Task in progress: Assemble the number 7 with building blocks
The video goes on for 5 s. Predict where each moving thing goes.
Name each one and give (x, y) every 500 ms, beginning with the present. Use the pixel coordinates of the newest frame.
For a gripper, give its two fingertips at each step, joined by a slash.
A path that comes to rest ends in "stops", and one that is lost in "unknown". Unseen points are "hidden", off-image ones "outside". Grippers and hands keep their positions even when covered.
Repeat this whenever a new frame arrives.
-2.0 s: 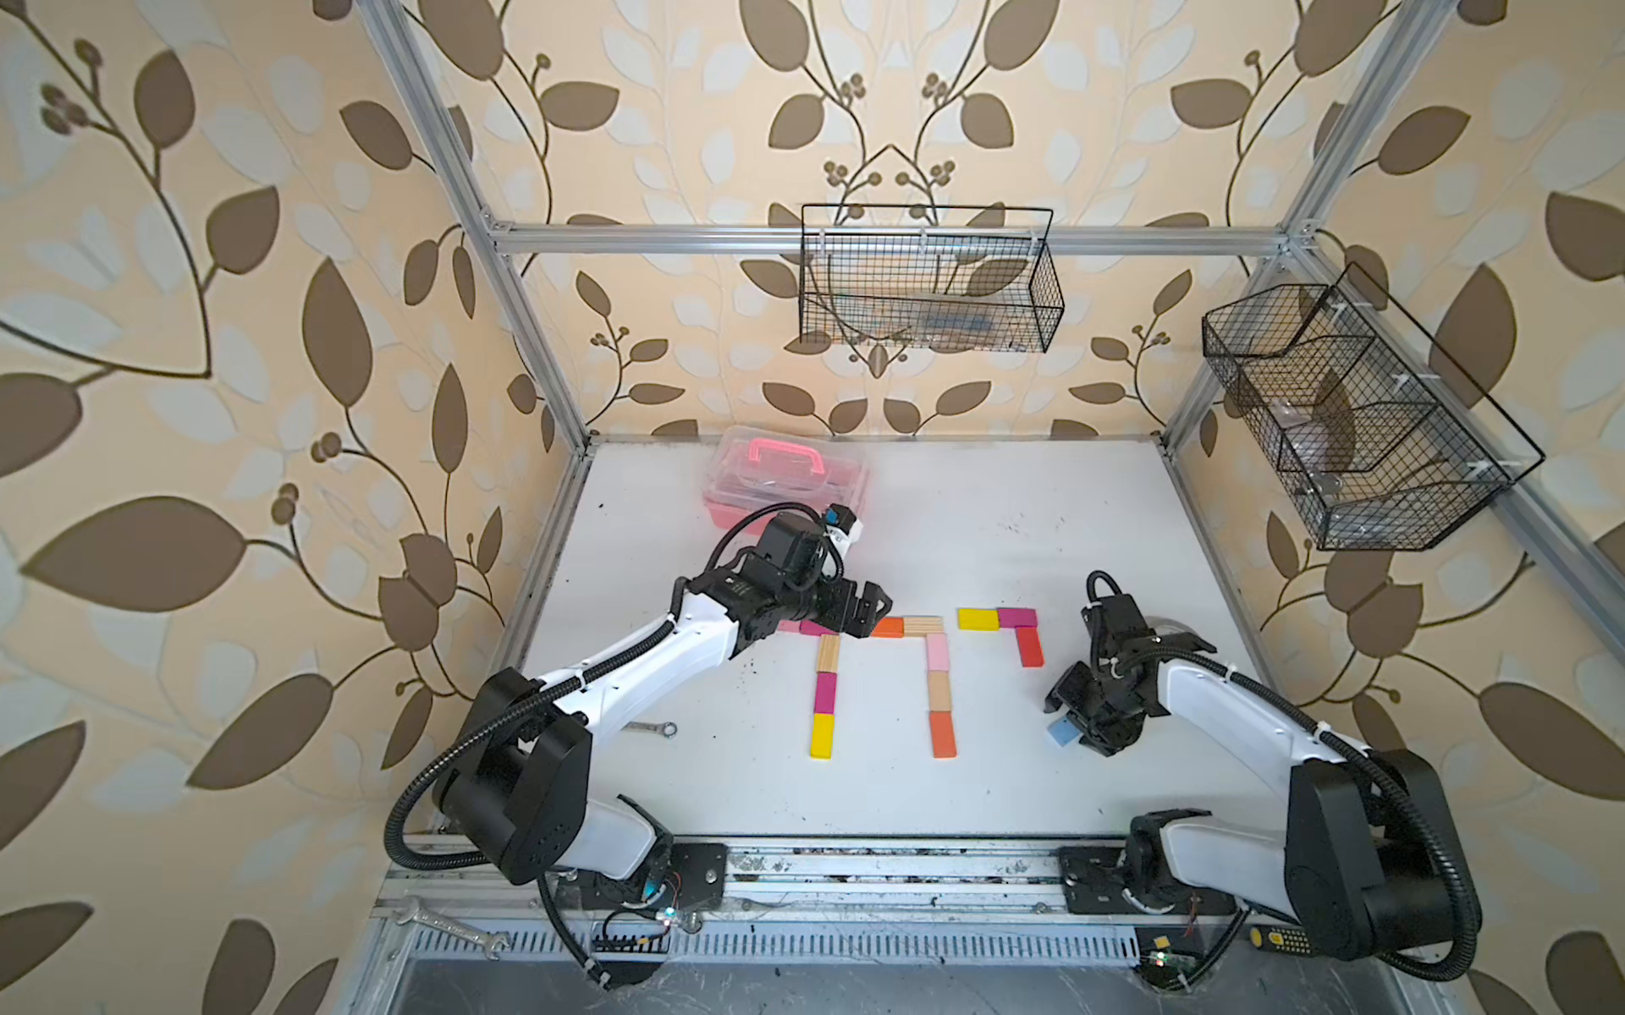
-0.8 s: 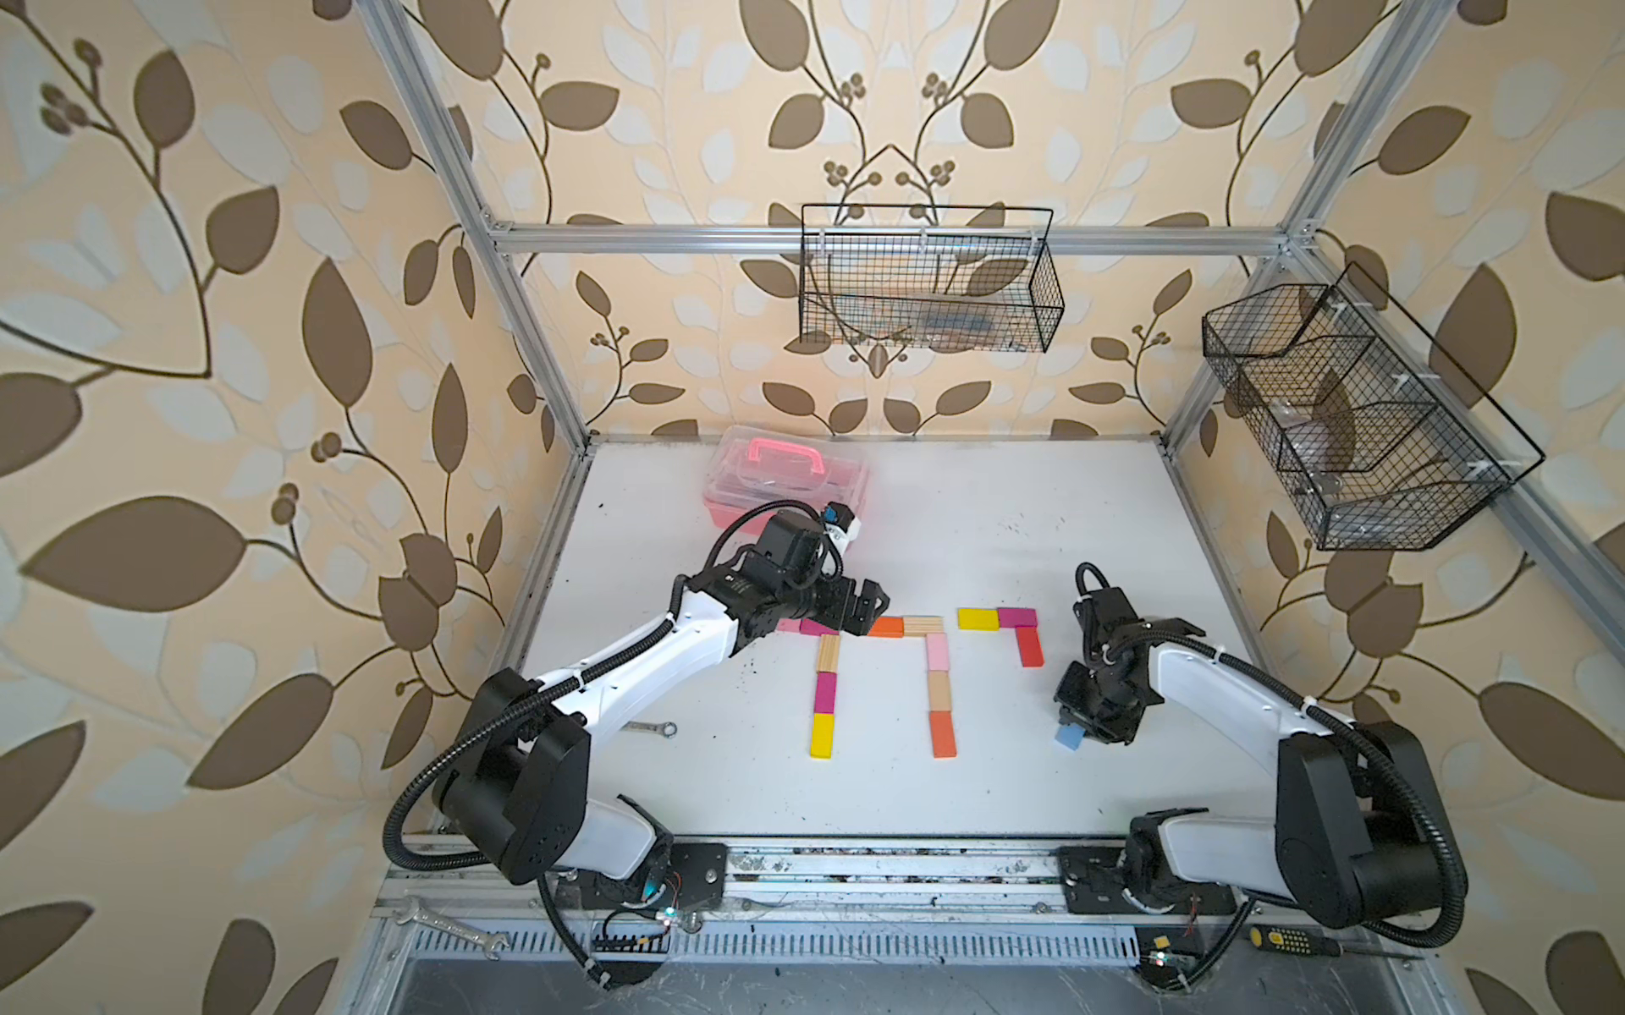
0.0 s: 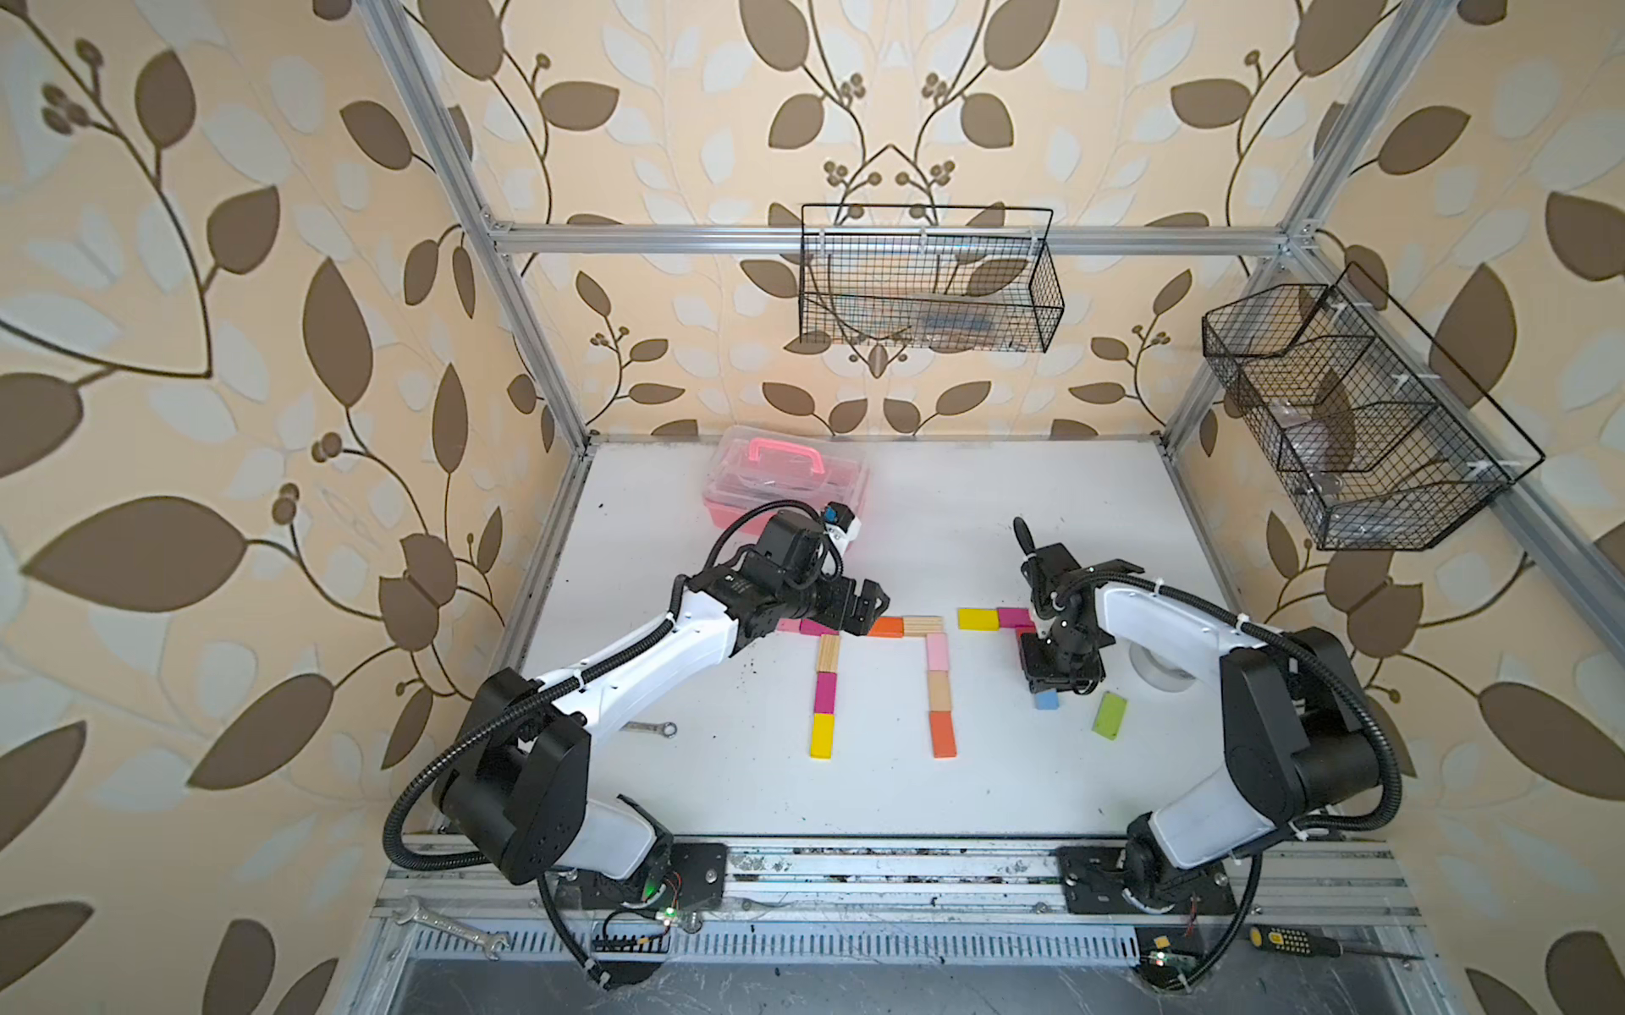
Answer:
robot's right gripper: (1033, 688)/(1050, 689) (1032, 696)/(1049, 696) (1029, 697)/(1045, 697) (1019, 697)/(1052, 697) (1009, 686)/(1066, 693) (1017, 641)/(1060, 696) (1016, 698)/(1043, 765) (1025, 688)/(1038, 745) (1034, 677)/(1043, 730) stops

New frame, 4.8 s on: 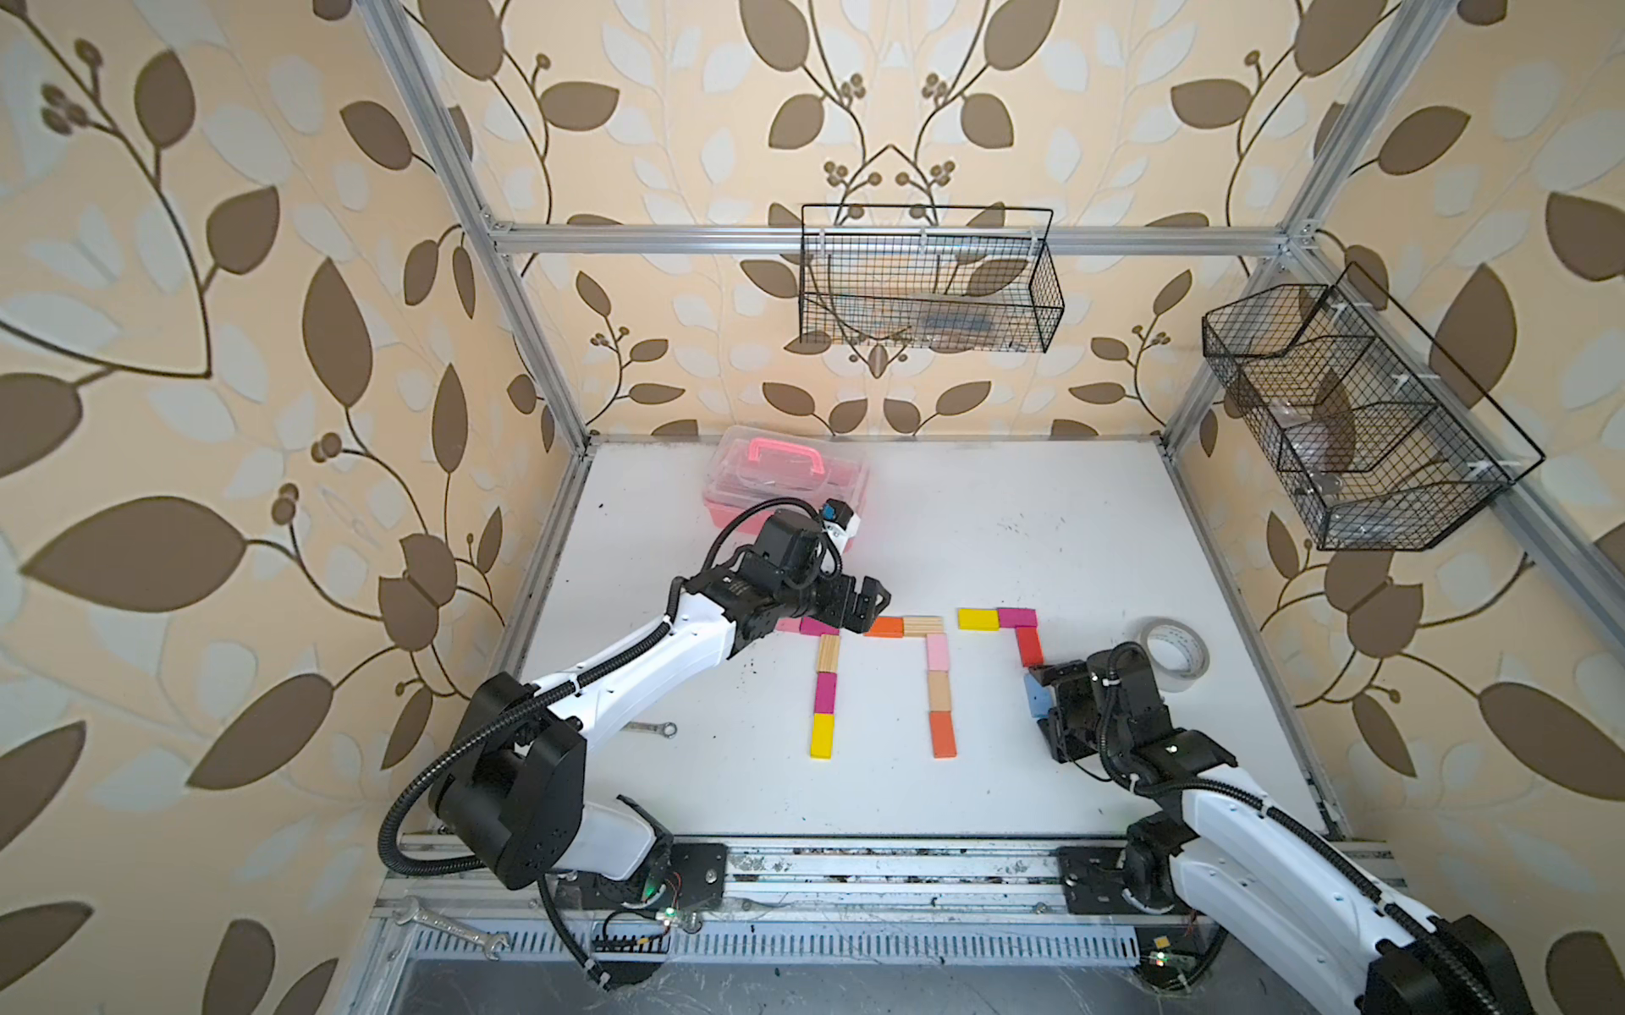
robot's right gripper: (1032, 671)/(1040, 721) (1033, 668)/(1040, 718) (1033, 666)/(1040, 716) (1033, 666)/(1040, 715) (1033, 664)/(1039, 714) (1033, 663)/(1039, 712) (1050, 662)/(1071, 727) (1008, 645)/(1068, 666) (1007, 676)/(1064, 677) (1015, 686)/(1066, 686) (1017, 691)/(1066, 691)

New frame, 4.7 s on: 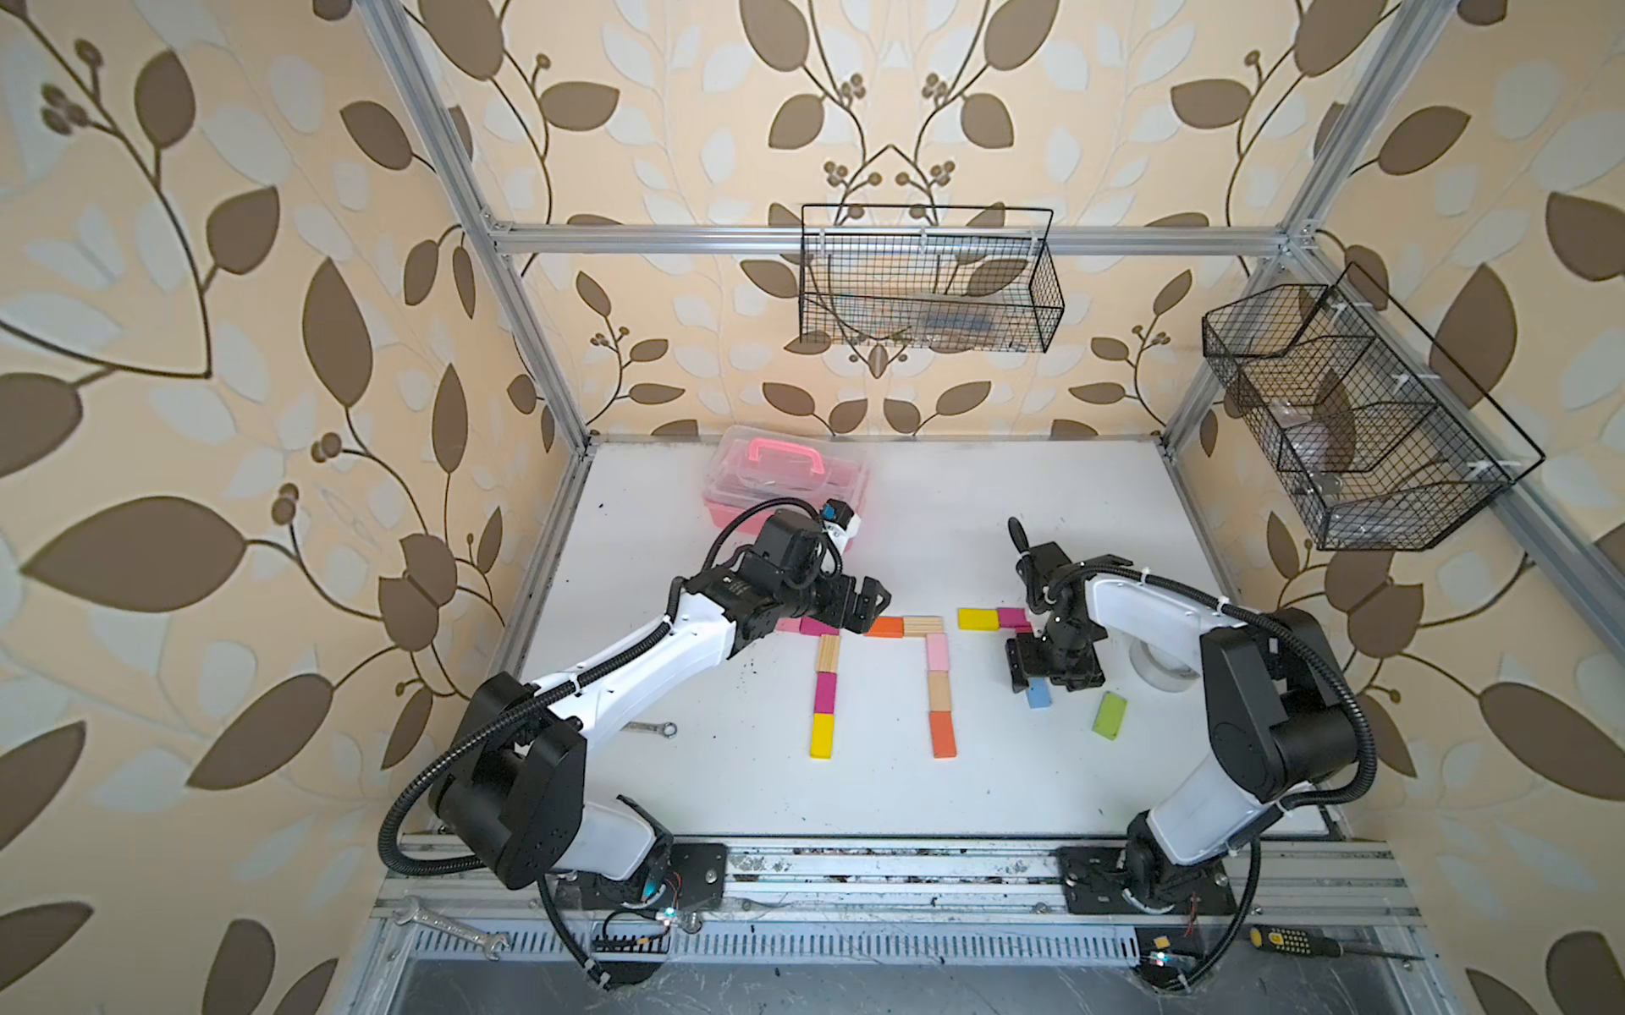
green block: (1110, 716) (1110, 716) (1110, 716) (1110, 716) (1110, 716) (1110, 716) (1110, 716) (1108, 714) (1105, 710) (1084, 726) (1063, 741)
robot's right gripper: (1015, 688)/(1066, 688) (1019, 690)/(1065, 691) (1023, 689)/(1065, 690) (1025, 687)/(1064, 689) (1023, 685)/(1069, 688) (1116, 664)/(1165, 703) (1110, 689)/(1158, 734) (1089, 703)/(1126, 730) (1095, 703)/(1110, 713) (1041, 703)/(1058, 706) (1038, 746)/(1056, 748)

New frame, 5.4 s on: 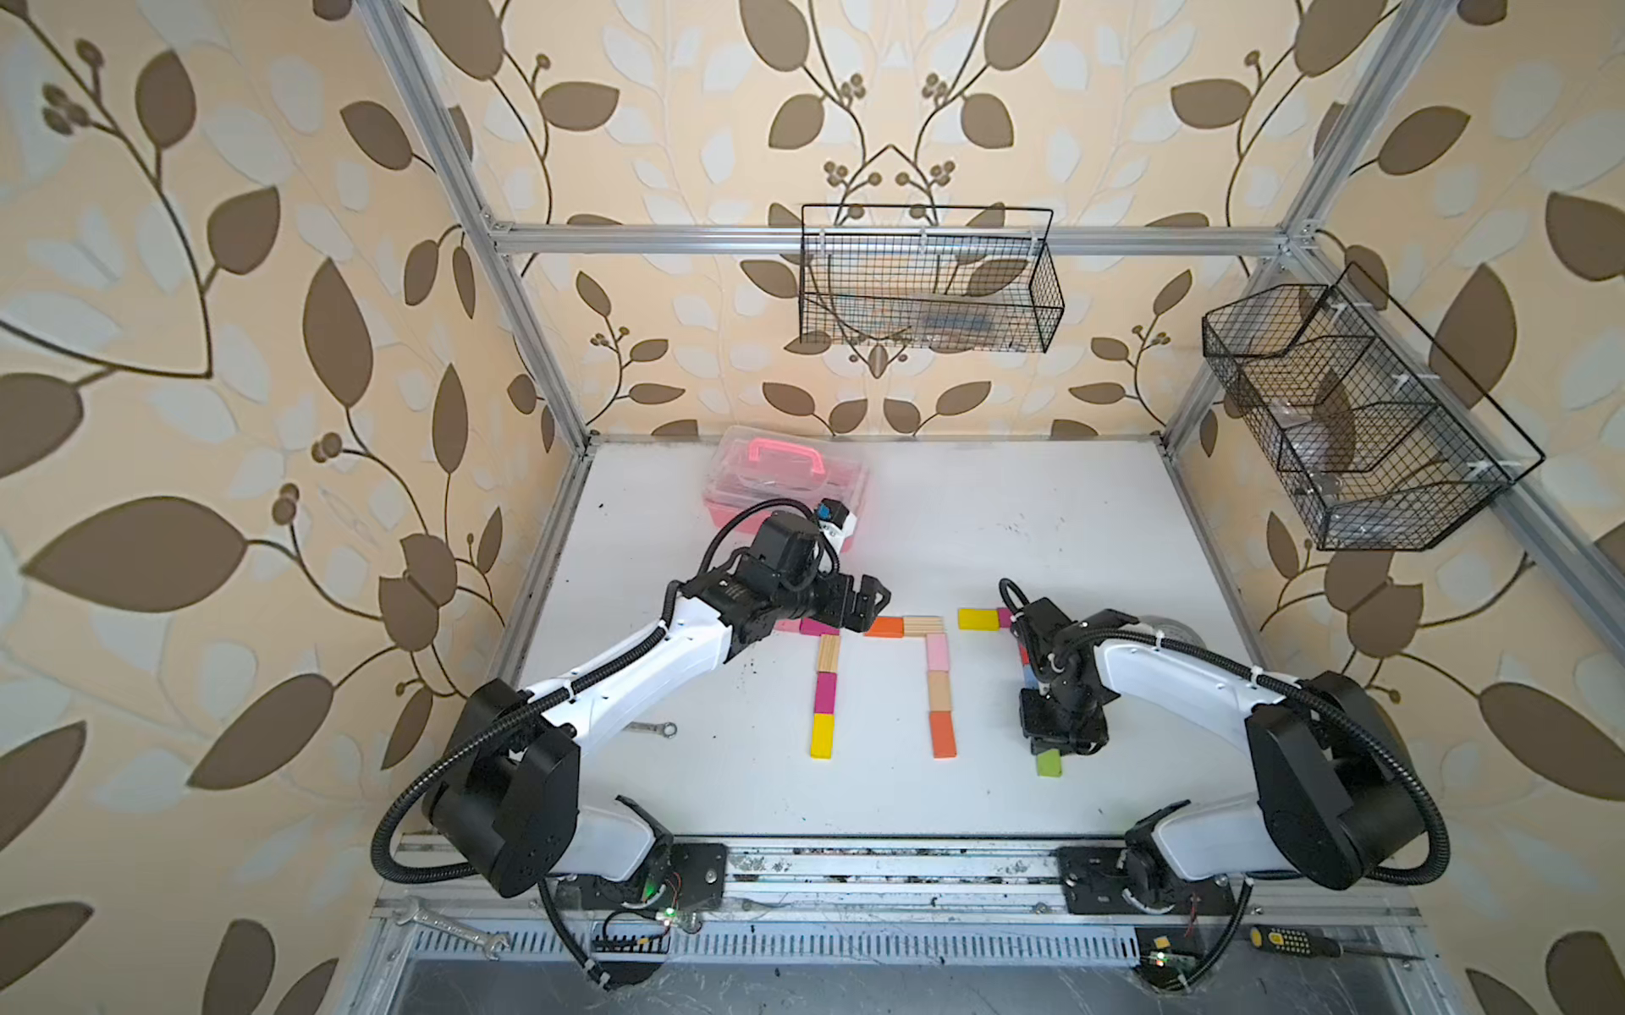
robot's right gripper: (1037, 750)/(1054, 752) (1036, 749)/(1053, 751) (1027, 743)/(1059, 747) (1021, 745)/(1061, 751) (1039, 744)/(1057, 747) (1037, 737)/(1055, 740) (1015, 731)/(1072, 742) (998, 702)/(1056, 743) (1028, 722)/(1054, 792) stops

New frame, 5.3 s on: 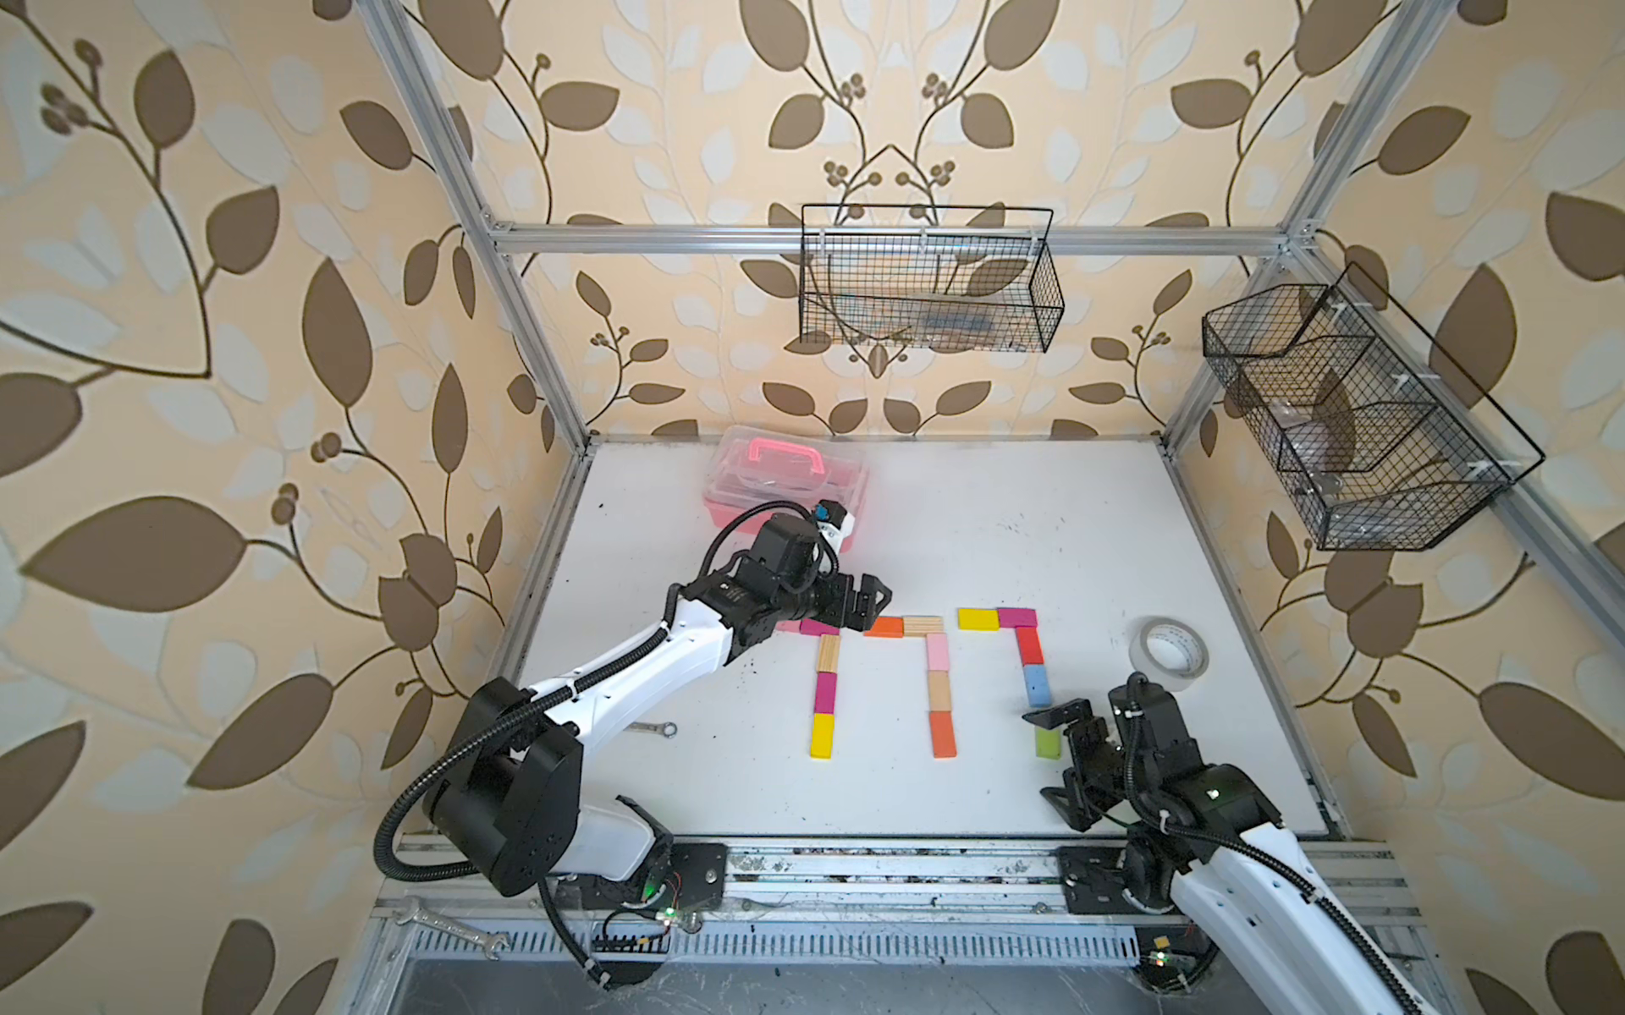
robot's right gripper: (1026, 720)/(1043, 792) (1031, 712)/(1043, 782) (1042, 701)/(1052, 771) (1040, 699)/(1052, 769) (1041, 694)/(1052, 764) (1043, 693)/(1054, 763) (1045, 697)/(1058, 766) (1042, 694)/(1057, 763) (1042, 690)/(1057, 759) (1044, 688)/(1059, 757) (1042, 701)/(1064, 770)

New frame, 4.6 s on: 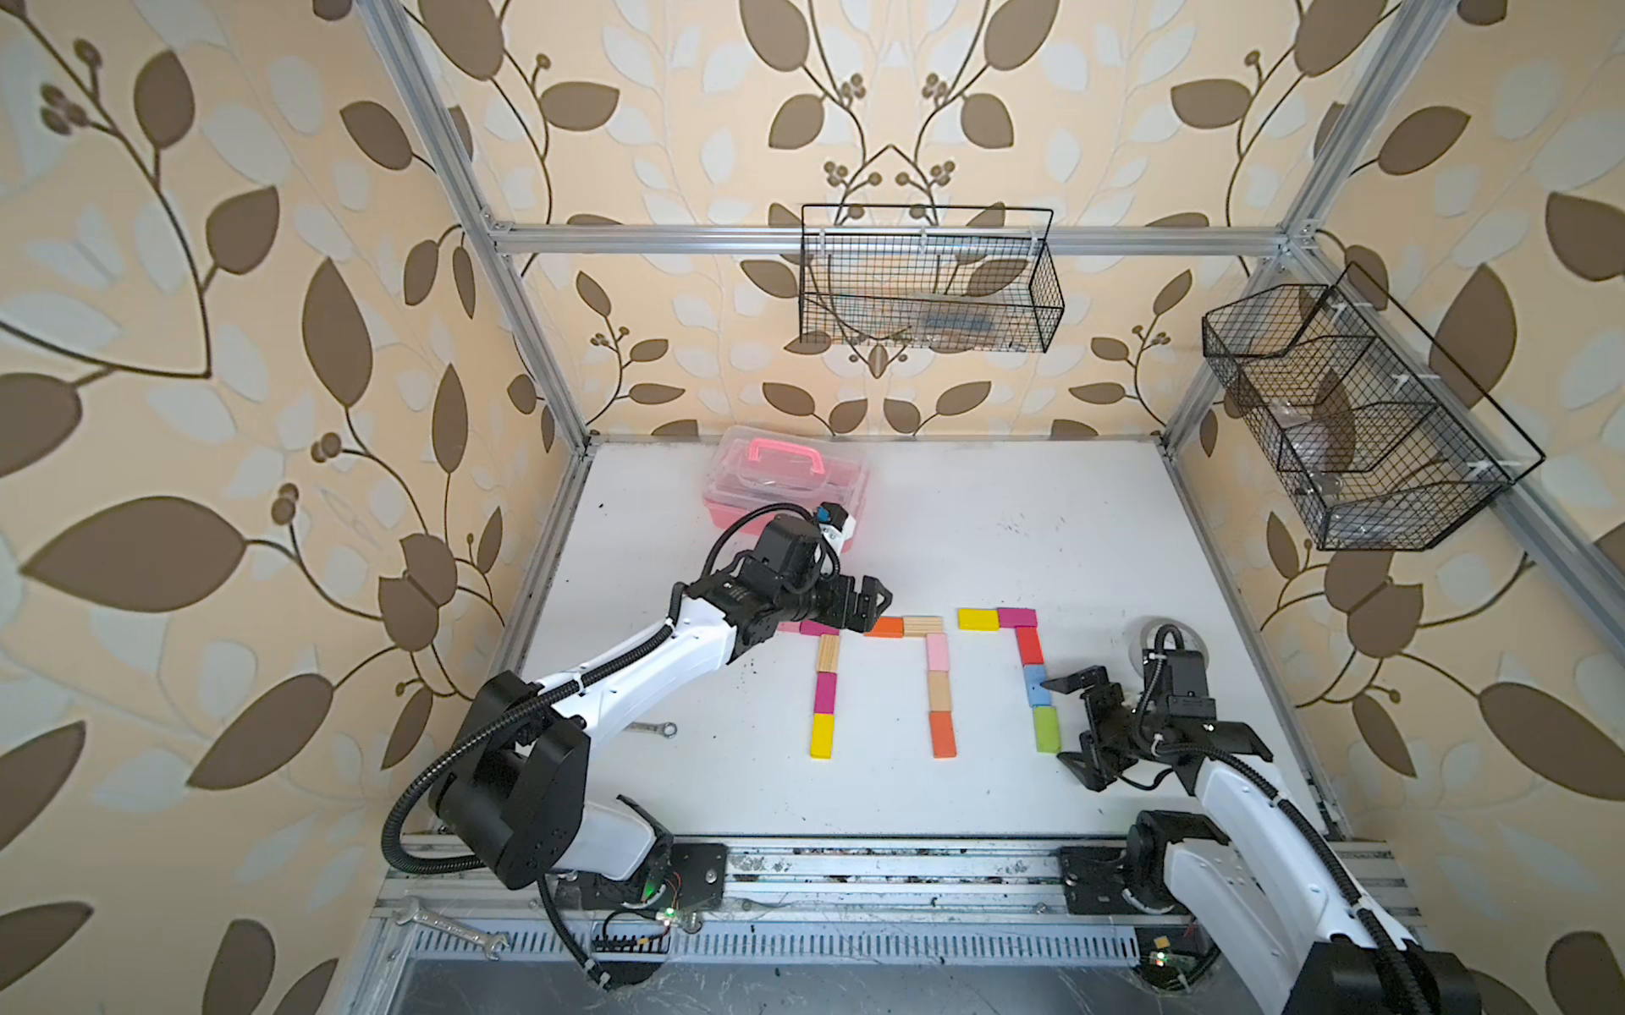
robot's left gripper: (835, 585)/(889, 599) (835, 584)/(889, 598) (835, 585)/(889, 599) (833, 585)/(888, 600) (801, 536)/(860, 545) (745, 520)/(812, 516) (627, 533)/(693, 510) (583, 565)/(642, 536) (597, 582)/(658, 565) (613, 619)/(674, 602) (622, 600)/(682, 583)
robot's right gripper: (1044, 687)/(1060, 755) (1035, 702)/(1058, 770) (1032, 685)/(1052, 752) (1052, 685)/(1081, 752) (1086, 497)/(1138, 535) (1073, 495)/(1136, 498) (1079, 530)/(1141, 536) (1054, 571)/(1112, 573) (1045, 572)/(1100, 570) (1045, 571)/(1100, 570) (1049, 595)/(1108, 588)

